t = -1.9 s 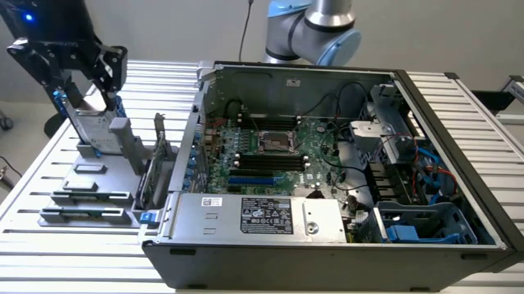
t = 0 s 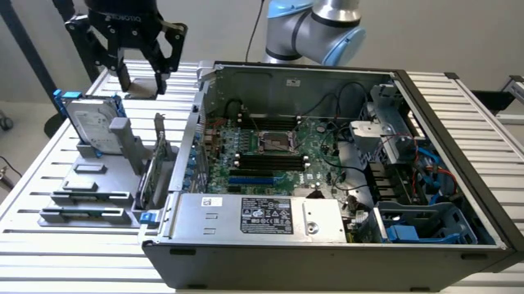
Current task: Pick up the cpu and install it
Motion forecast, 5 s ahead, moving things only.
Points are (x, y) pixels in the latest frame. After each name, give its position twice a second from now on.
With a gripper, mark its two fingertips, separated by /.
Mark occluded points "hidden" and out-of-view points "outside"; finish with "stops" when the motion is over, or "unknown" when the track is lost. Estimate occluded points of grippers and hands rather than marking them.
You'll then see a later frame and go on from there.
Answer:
silver CPU chip: (142, 89) (159, 88) (175, 87) (190, 86) (206, 84) (220, 84) (235, 85) (249, 87) (262, 89) (275, 91) (280, 93)
gripper: (161, 96)/(131, 94) (176, 96)/(146, 94) (191, 95)/(161, 93) (206, 93)/(177, 91) (220, 92)/(192, 90) (234, 92)/(207, 90) (248, 93)/(222, 91) (261, 94)/(236, 92) (273, 95)/(248, 93) (284, 97)/(261, 95) (291, 99)/(268, 98)

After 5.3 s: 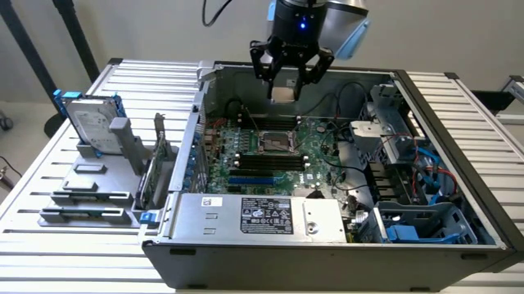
silver CPU chip: (283, 95) (283, 97) (282, 100) (282, 103) (281, 105) stops
gripper: (293, 101)/(270, 99) (293, 104)/(271, 103) (292, 107)/(270, 105) (292, 109)/(270, 108) (291, 111)/(270, 110) stops

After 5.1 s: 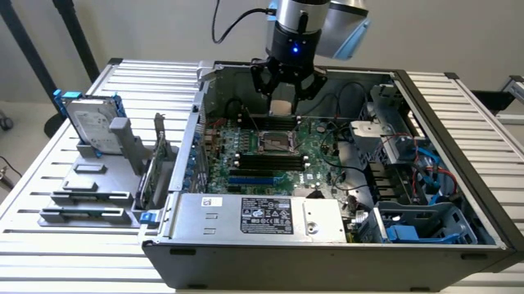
silver CPU chip: (280, 108) (280, 109) (279, 110) (279, 112) (278, 113) (278, 113) (278, 114) (278, 115) stops
gripper: (291, 114)/(269, 112) (290, 116)/(269, 112) (290, 117)/(269, 112) (289, 119)/(269, 112) (289, 120)/(269, 113) (288, 121)/(269, 113) (288, 123)/(270, 113) (287, 124)/(271, 114) (287, 126)/(272, 115) stops

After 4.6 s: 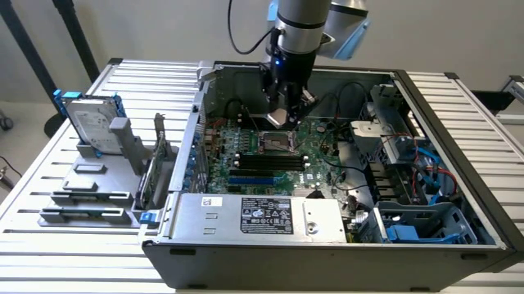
silver CPU chip: (278, 118) (278, 119) (278, 121) (278, 123) (278, 125) (279, 127) (280, 128) (281, 130) (281, 130) (278, 131) (275, 132)
gripper: (287, 128)/(273, 116) (286, 130)/(274, 117) (286, 132)/(275, 118) (286, 134)/(276, 120) (285, 136)/(278, 122) (285, 138)/(279, 124) (284, 140)/(280, 125) (284, 141)/(281, 126) (283, 142)/(281, 127) (280, 143)/(279, 129) (275, 144)/(275, 130)

